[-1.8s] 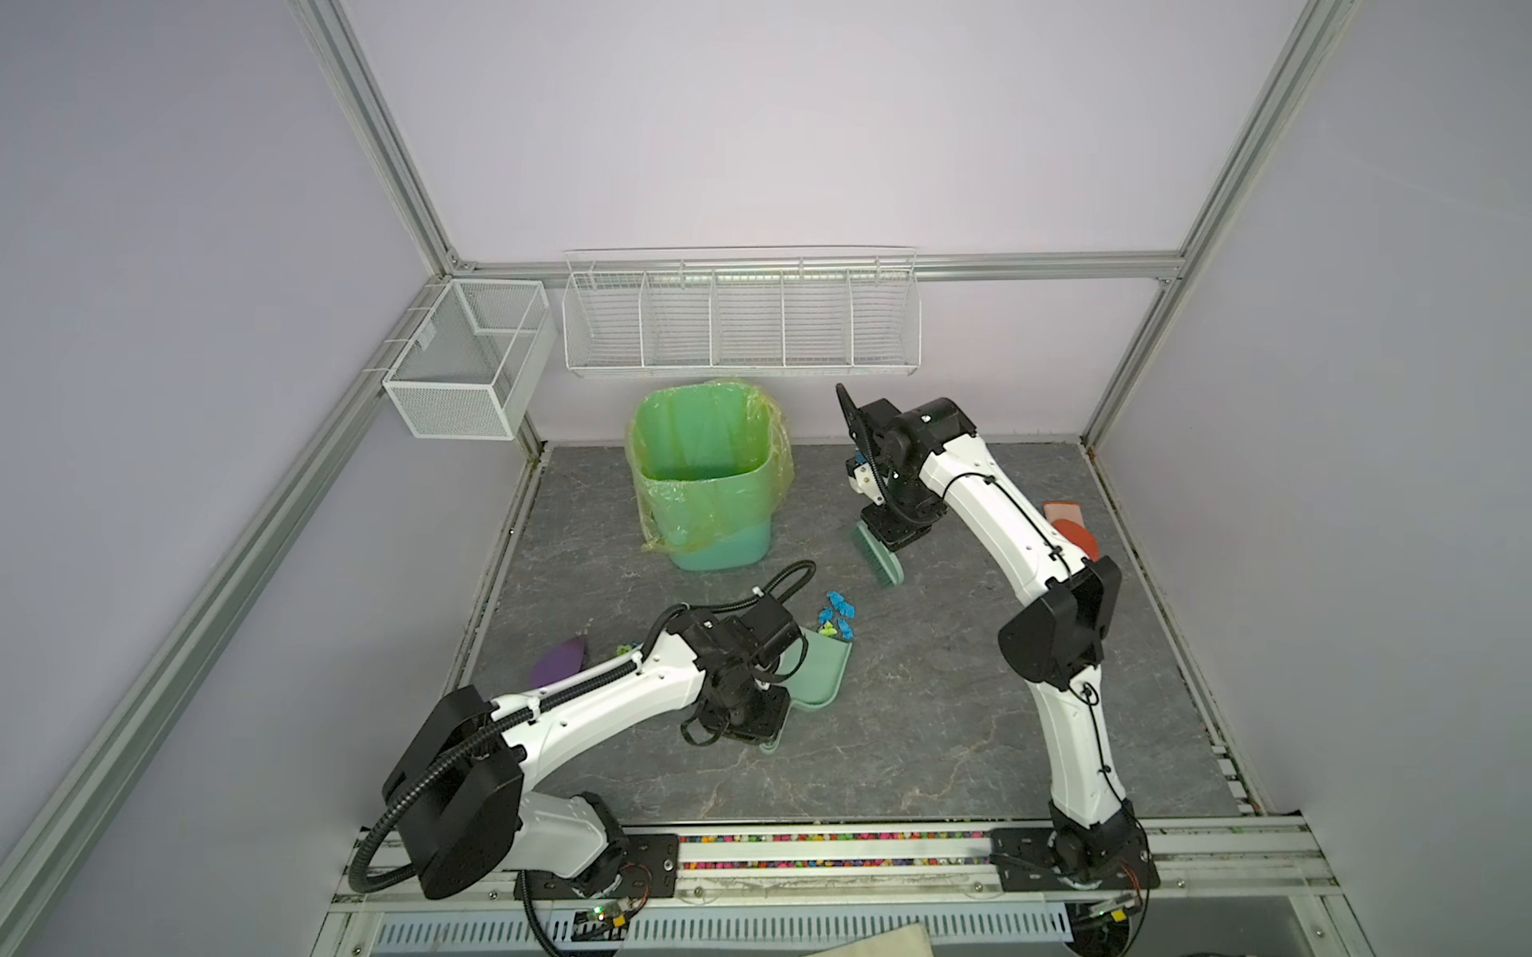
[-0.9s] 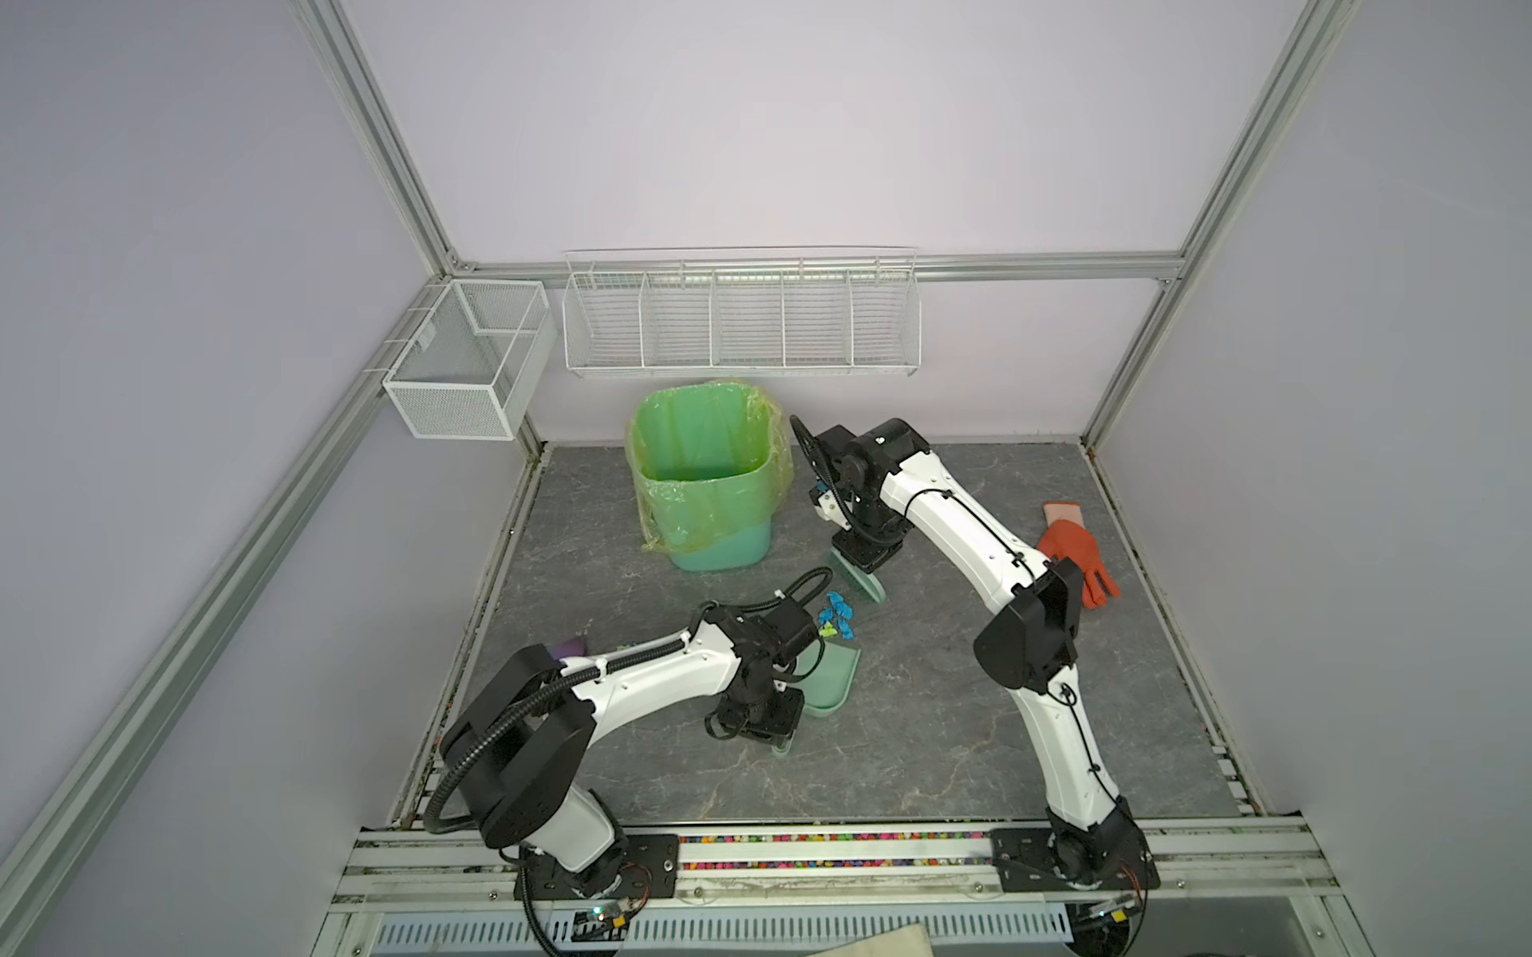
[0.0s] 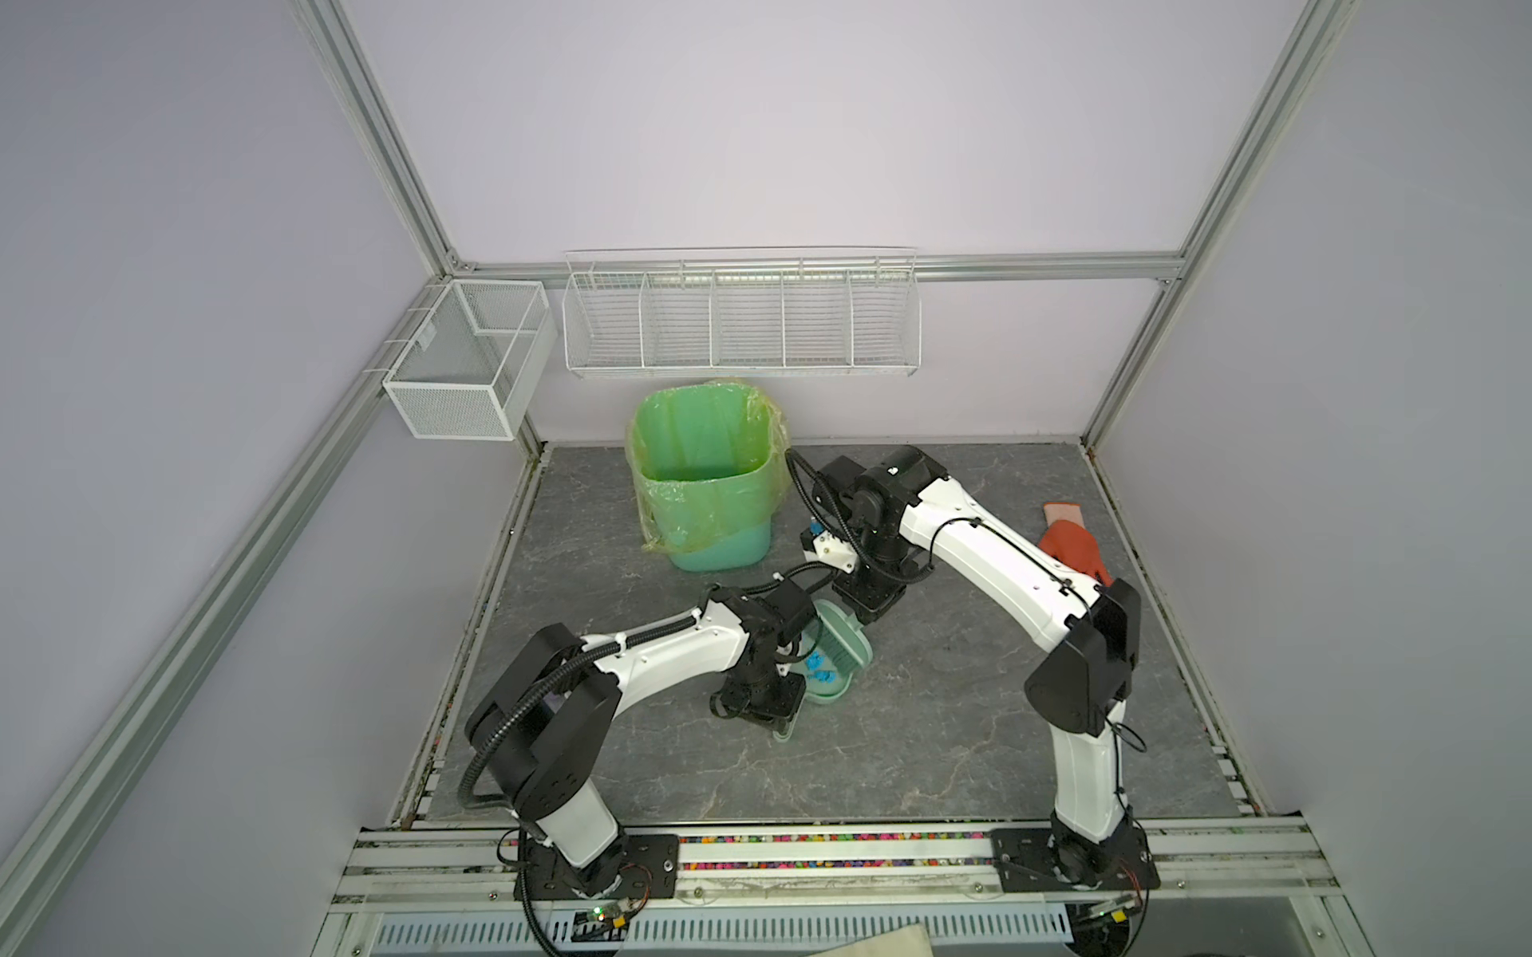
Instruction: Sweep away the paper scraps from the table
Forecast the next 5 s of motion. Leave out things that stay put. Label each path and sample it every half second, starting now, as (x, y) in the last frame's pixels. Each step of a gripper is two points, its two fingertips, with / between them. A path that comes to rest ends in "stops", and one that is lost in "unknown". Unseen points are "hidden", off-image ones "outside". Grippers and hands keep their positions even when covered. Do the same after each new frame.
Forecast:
mint green dustpan: (816, 675) (810, 672) (801, 667) (791, 661) (783, 659) (777, 660) (775, 657) (770, 656) (765, 675) (769, 677) (774, 665)
mint green hand brush: (850, 624) (850, 569) (837, 541) (824, 558) (815, 579) (816, 584) (814, 583) (815, 576) (814, 561) (806, 557) (801, 572)
blue paper scraps: (819, 668) (807, 669) (796, 667) (786, 660) (779, 657) (775, 660) (773, 657) (768, 660) (762, 681) (767, 683) (774, 673)
robot's left gripper: (777, 727)/(778, 727) (777, 720)/(778, 721) (760, 726)/(761, 726) (748, 716)/(749, 716) (745, 720)/(746, 720) (739, 716)/(740, 716) (737, 717)/(738, 717) (732, 724)/(733, 724) (732, 744)/(733, 744) (734, 742)/(736, 742) (738, 729)/(739, 729)
robot's right gripper: (865, 620)/(868, 618) (887, 580)/(890, 578) (853, 544)/(856, 542) (837, 559)/(839, 557) (831, 585)/(833, 582) (830, 585)/(832, 582) (832, 584)/(834, 581) (834, 578)/(836, 575) (836, 564)/(839, 561) (824, 561)/(827, 559) (816, 576)/(819, 574)

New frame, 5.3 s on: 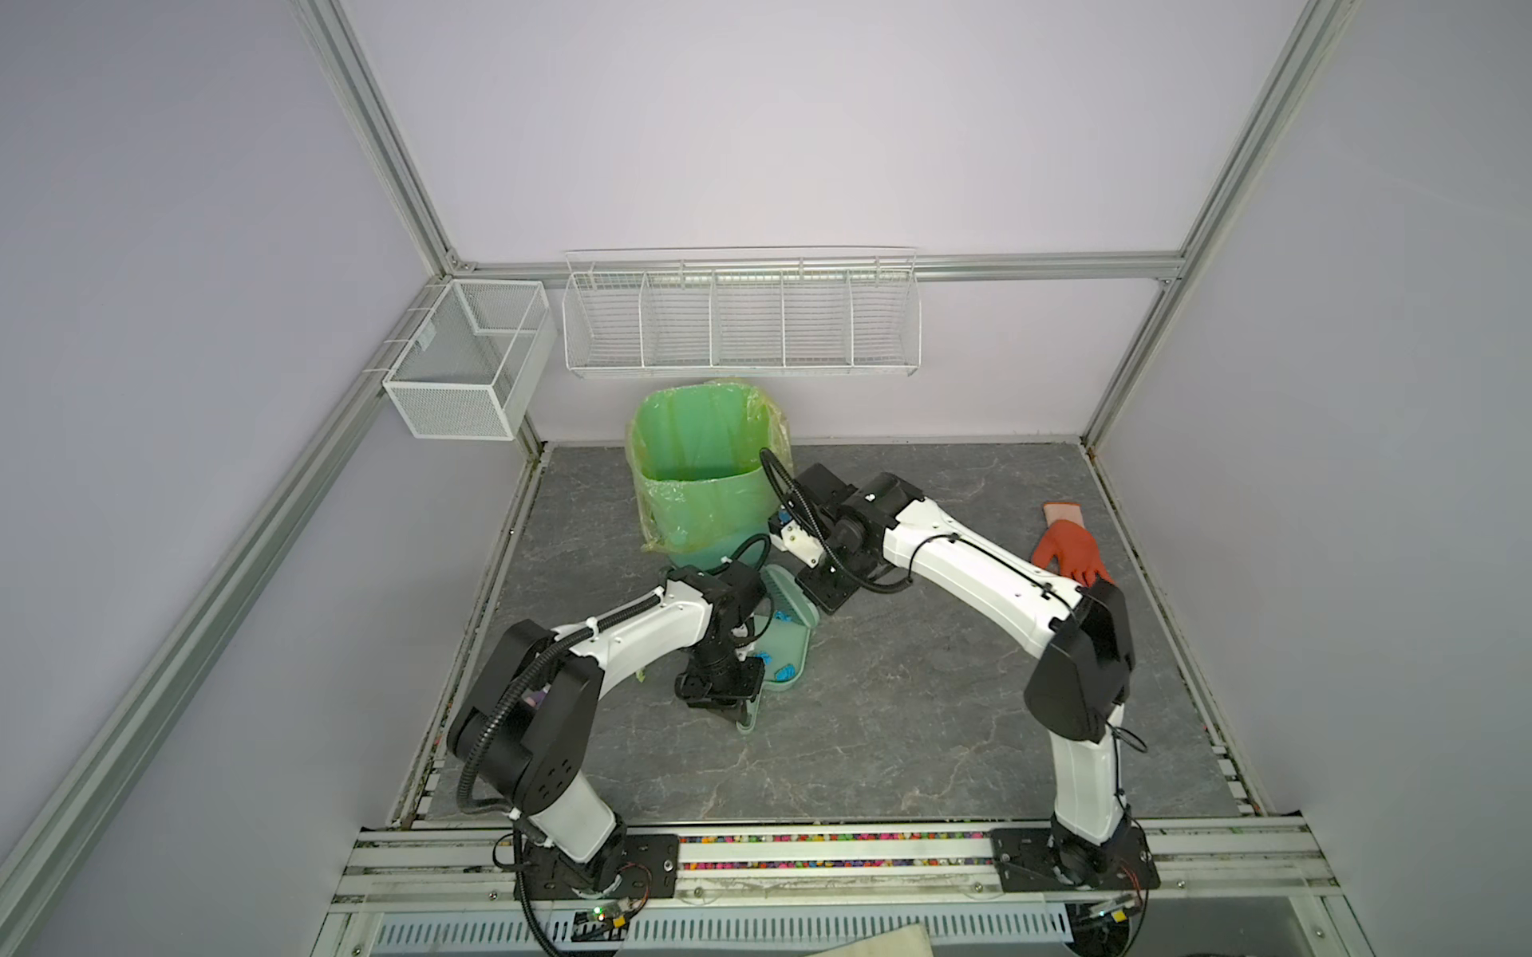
mint green dustpan: (775, 658) (775, 647) (777, 599) (791, 576) (802, 569) (811, 534) (802, 479) (750, 427) (715, 409) (687, 400) (694, 416)
mint green hand brush: (800, 593) (811, 598) (862, 581) (892, 580) (899, 584) stops
blue paper scraps: (775, 668) (780, 663) (780, 618) (792, 597) (802, 592) (811, 561) (806, 506) (764, 459) hidden hidden hidden
robot's left gripper: (740, 721)/(741, 721) (738, 710)/(740, 710) (730, 653)/(731, 653) (747, 635)/(749, 636) (744, 665)/(746, 666) (765, 604)/(766, 605) (752, 551)/(753, 551) (700, 517)/(702, 518) (672, 483)/(674, 484) (639, 462)/(640, 463) (640, 462)/(640, 463)
robot's right gripper: (818, 600)/(821, 597) (831, 608)/(834, 606) (897, 584)/(901, 583) (913, 599)/(917, 598) (915, 601)/(919, 600) (916, 602)/(920, 601) stops

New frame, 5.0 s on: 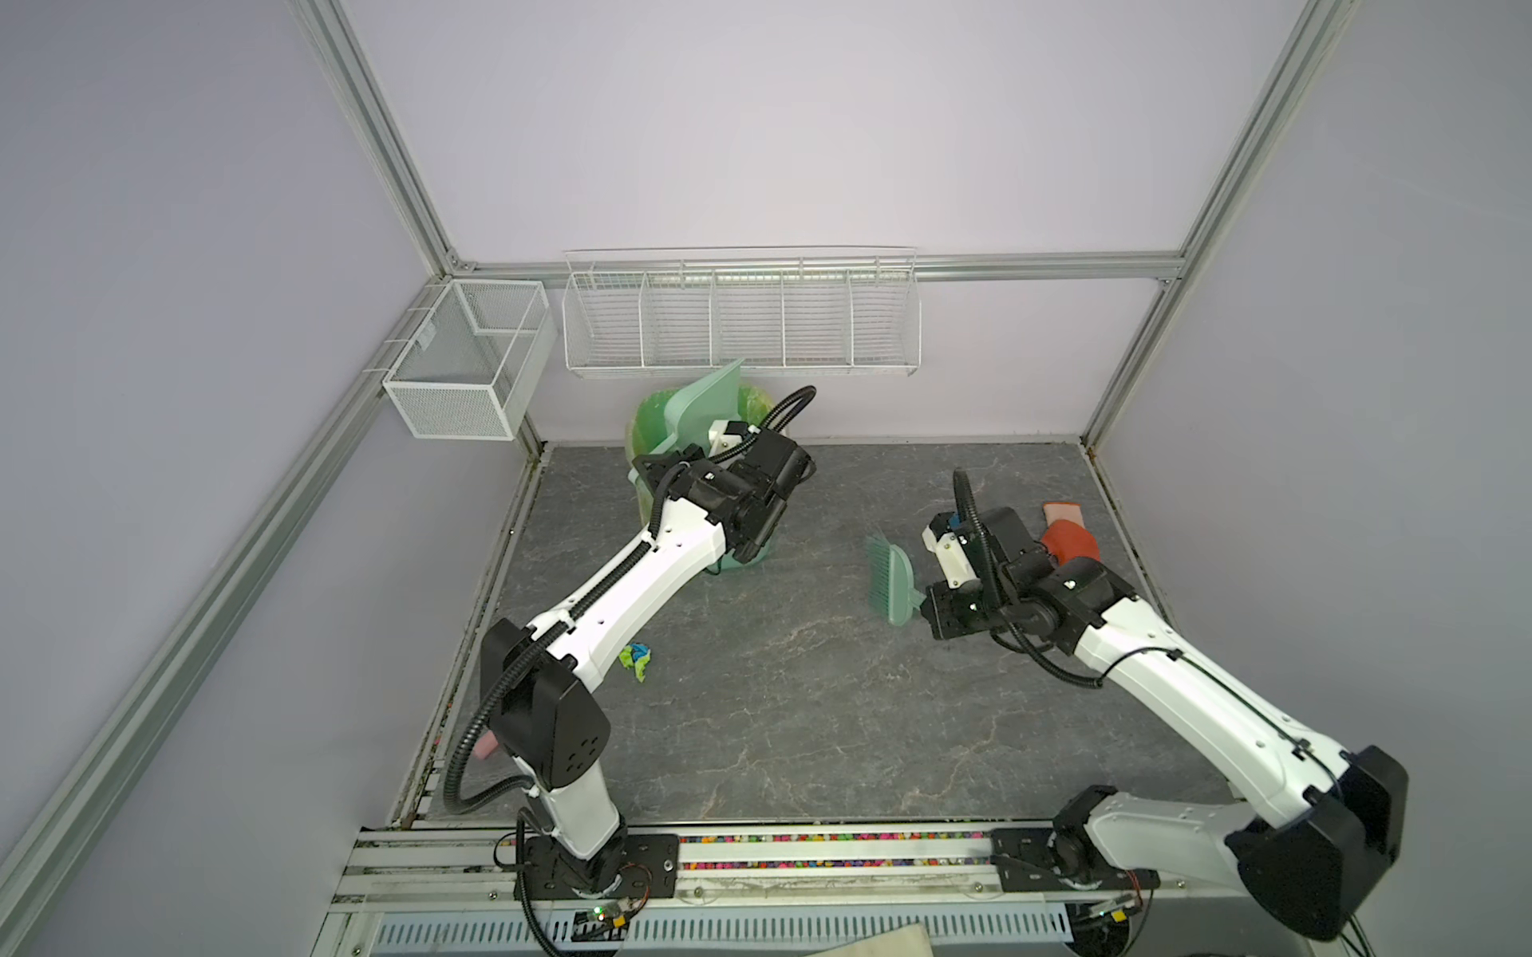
mint green dustpan: (694, 416) (698, 408) (718, 393) (738, 417) (740, 440) (741, 451) (741, 460) (738, 466) (738, 473) (749, 483) (775, 501)
mint green hand brush: (905, 586) (903, 588) (891, 587) (873, 600) (831, 611) (748, 630) (680, 642) (652, 645) (677, 646) (748, 636) (826, 620)
lime and blue paper scraps: (634, 658) (634, 658) (634, 658) (634, 658) (634, 658) (634, 658) (634, 658) hidden hidden (777, 671) (800, 664)
robot's left gripper: (640, 462)/(640, 463) (642, 461)/(642, 462) (668, 469)/(669, 470) (689, 517)/(690, 518) (696, 534)/(697, 535) (706, 544)/(707, 544) (697, 553)/(698, 554) (691, 553)/(692, 554) (691, 566)/(693, 566) (701, 569)/(703, 569) (731, 585)/(733, 585)
robot's right gripper: (923, 610)/(927, 609) (921, 613)/(924, 612) (913, 611)/(916, 611) (897, 617)/(900, 617) (864, 633)/(867, 633) (783, 640)/(786, 640) (705, 659)/(708, 659) (667, 651)/(670, 651) (702, 658)/(704, 659) (771, 646)/(774, 647) (854, 630)/(857, 631)

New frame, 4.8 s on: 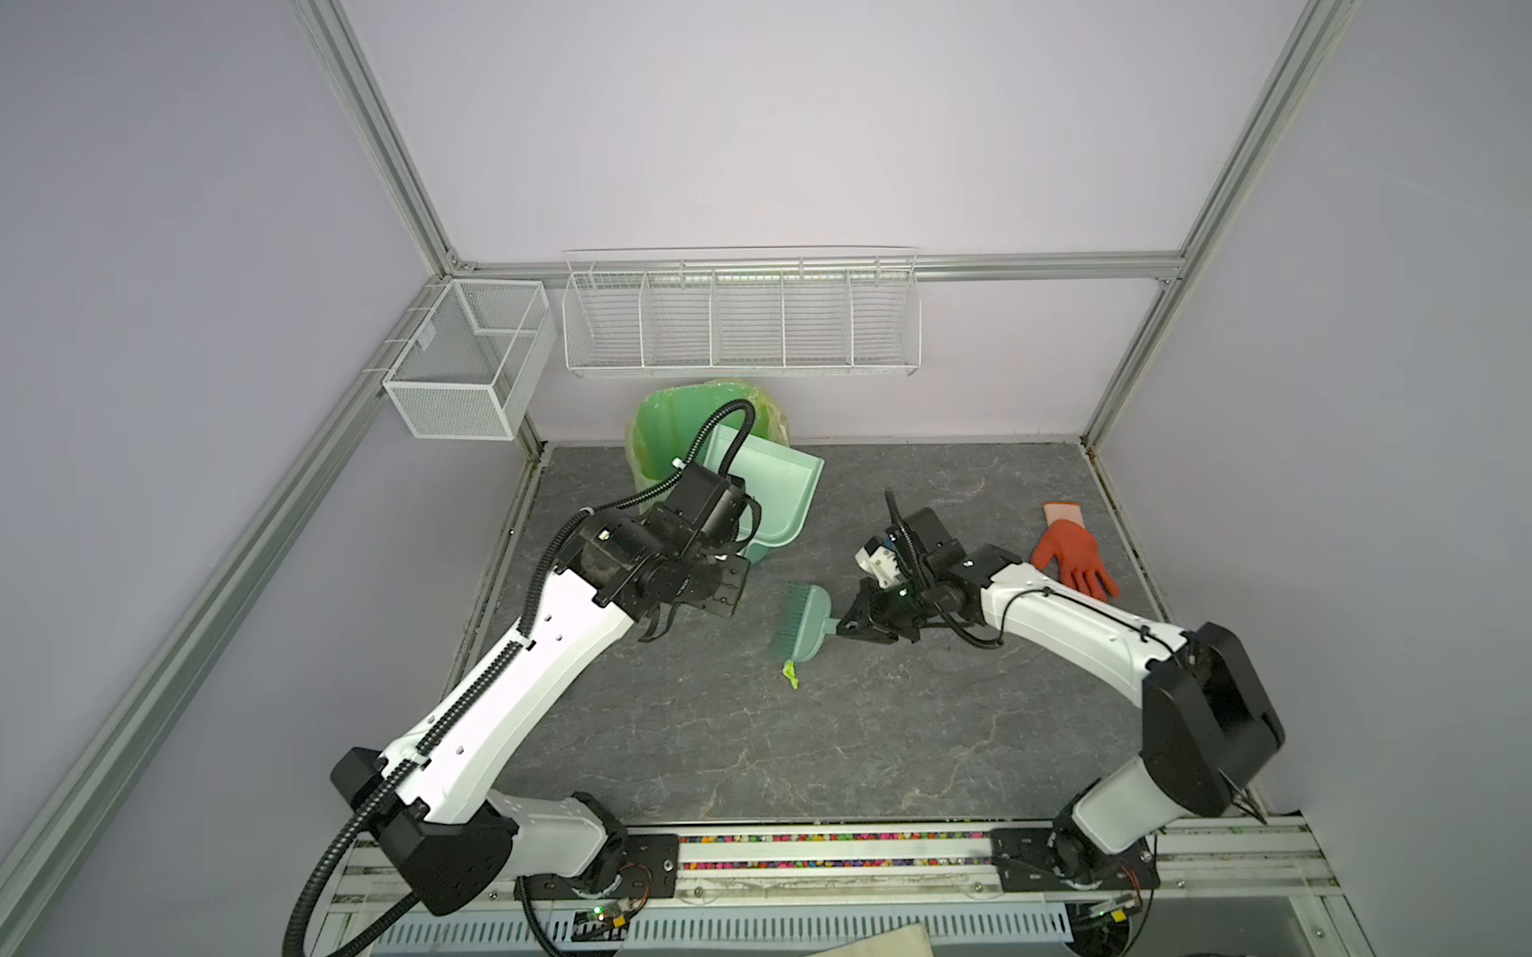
mint green dustpan: (764, 493) (779, 523) (776, 562) (767, 618) (793, 658) (806, 675) (817, 690) (821, 701) (825, 705) stops
mint green hand brush: (814, 624) (821, 628) (828, 638) (871, 622) (897, 584) (917, 569) (934, 556) (914, 540) (904, 556) (894, 560) (889, 577)
lime and blue paper scraps: (790, 670) hidden (816, 675) (852, 659) (864, 639) stops
robot's left gripper: (719, 579)/(721, 579) (736, 609)/(738, 609) (730, 642)/(731, 643) (728, 695)/(730, 696) (746, 724)/(747, 724) (757, 731)/(758, 731) (758, 746)/(759, 746) (765, 759)/(766, 760) (767, 760)/(769, 761) stops
robot's right gripper: (838, 633)/(841, 634) (853, 636)/(856, 637) (849, 650)/(852, 651) (899, 627)/(902, 627) (918, 589)/(922, 590) (957, 597)/(960, 597) (952, 568)/(955, 567) (929, 550)/(932, 548) (922, 557)/(925, 555) (910, 565)/(913, 563) (906, 573)/(909, 571)

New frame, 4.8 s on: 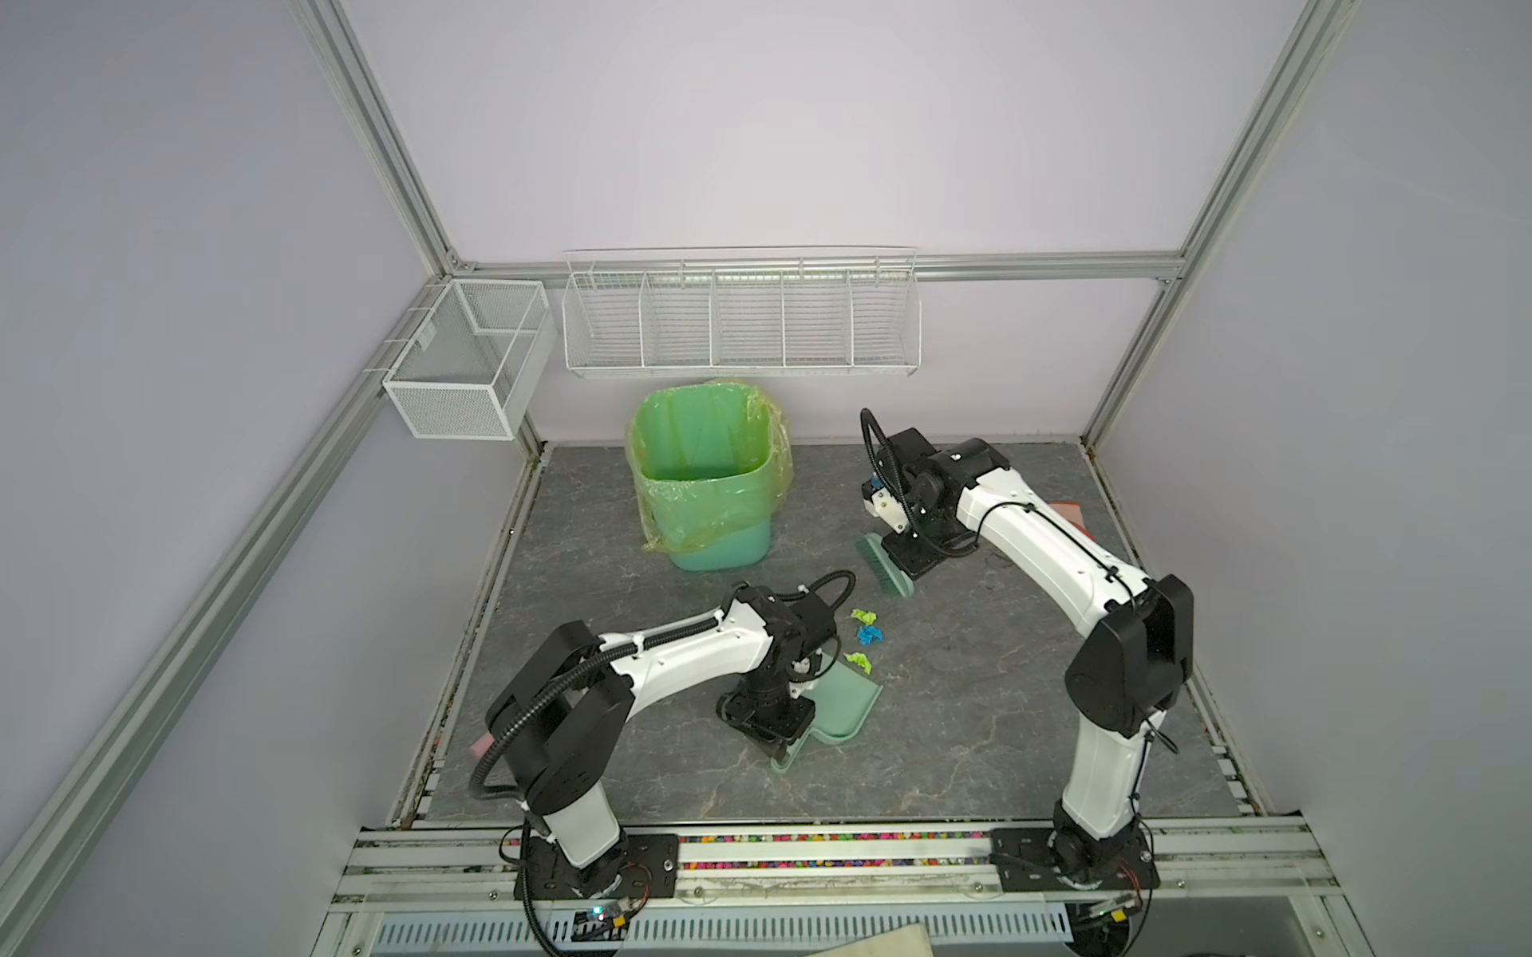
mint green dustpan: (833, 706) (838, 694) (838, 684) (833, 677) (831, 665) (836, 628) (846, 587) (855, 557) (860, 534) (844, 501) (804, 468)
mint green hand brush: (893, 562) (884, 593) (876, 632) (876, 624) (895, 581) (921, 568) (930, 562) (933, 558) (949, 550) (953, 562) (953, 564)
lime and blue paper scraps: (864, 636) (861, 640) (840, 675) (831, 679) (826, 668) (833, 630) (847, 595) (858, 569) (860, 548) (843, 513) (812, 484)
robot's left gripper: (777, 757)/(778, 758) (786, 742)/(787, 742) (781, 734)/(782, 735) (778, 726)/(779, 726) (774, 711)/(775, 712) (777, 676)/(779, 676) (785, 645)/(787, 646) (798, 616)/(799, 616) (800, 596)/(801, 596) (778, 561)/(780, 562) (746, 533)/(748, 534)
robot's right gripper: (911, 568)/(913, 565) (899, 594)/(902, 592) (891, 641)/(894, 639) (897, 636)/(900, 634) (916, 597)/(920, 596) (946, 577)/(950, 576) (942, 582)/(946, 582) (943, 580)/(947, 580) (963, 573)/(967, 573) (964, 586)/(968, 586) (965, 590)/(968, 590)

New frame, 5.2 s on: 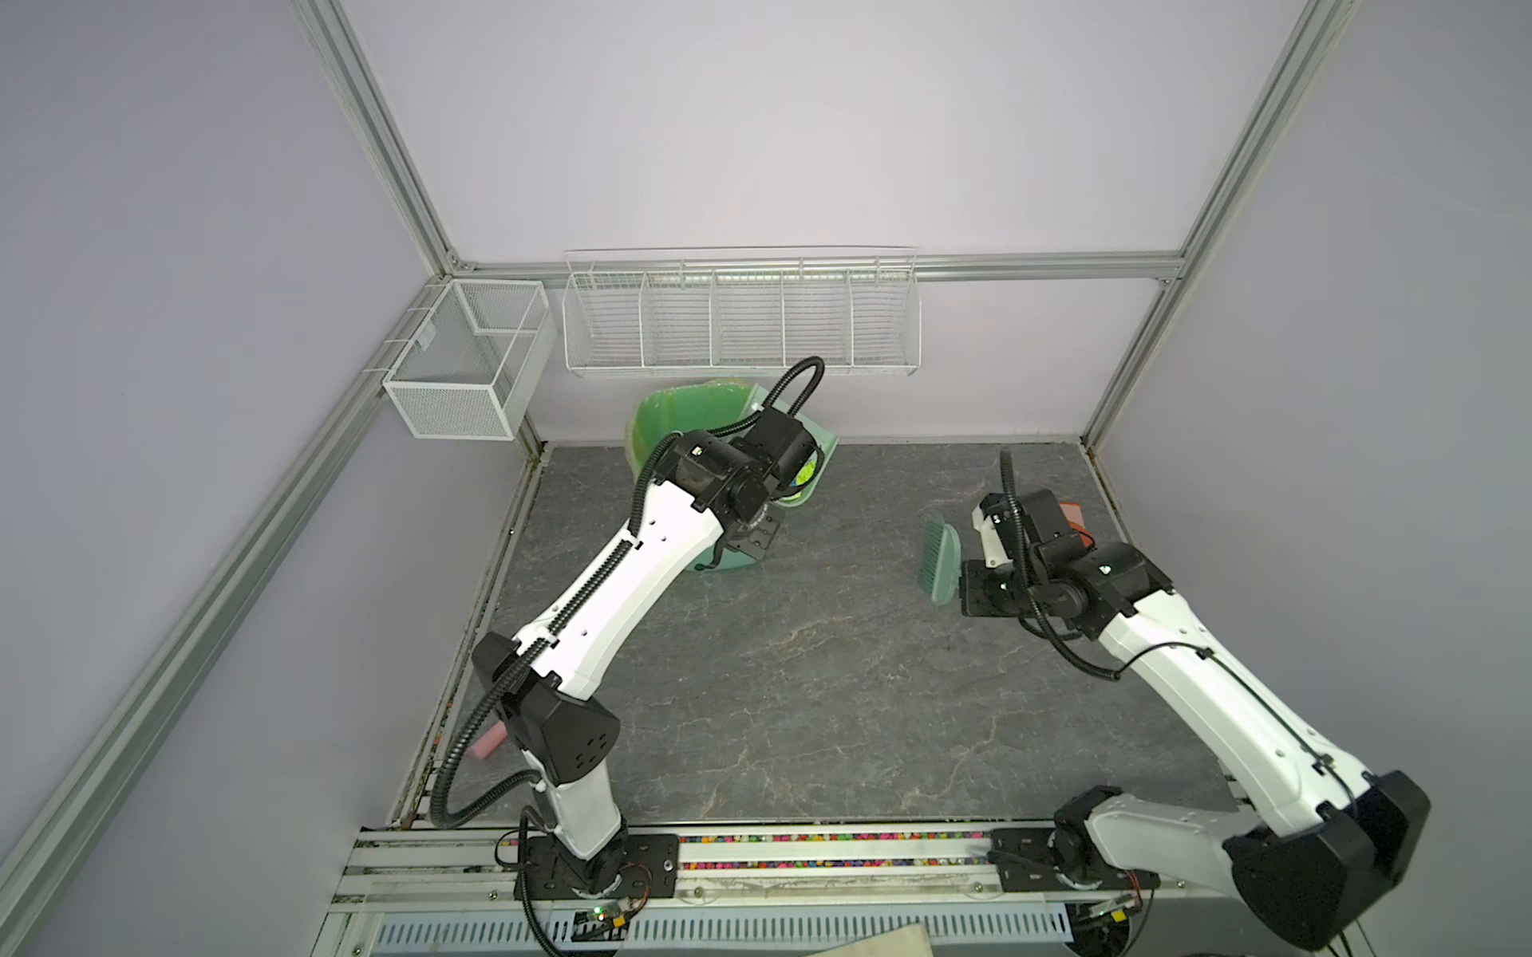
mint green dustpan: (790, 457) (713, 407) (700, 414) (687, 421) (675, 425) (671, 417) (696, 400) (751, 403) (804, 433) (842, 474) (878, 514)
mint green hand brush: (953, 565) (953, 569) (951, 574) (949, 578) (946, 581) (942, 581) (942, 579) (941, 573) (947, 564) (968, 555) (983, 549)
robot's left gripper: (730, 527)/(731, 528) (673, 498)/(674, 498) (649, 483)/(651, 484) (634, 478)/(635, 479) (628, 477)/(629, 478) (617, 469)/(618, 469) (635, 464)/(636, 465) (696, 481)/(697, 482) (759, 522)/(760, 522) (792, 552)/(793, 552) (822, 583)/(823, 584)
robot's right gripper: (963, 590)/(967, 590) (962, 594)/(966, 594) (961, 599)/(965, 599) (961, 606)/(965, 606) (959, 603)/(963, 603) (953, 602)/(957, 602) (954, 602)/(958, 602) (948, 599)/(952, 600) (959, 585)/(963, 586) (976, 578)/(980, 579) (997, 576)/(1001, 577)

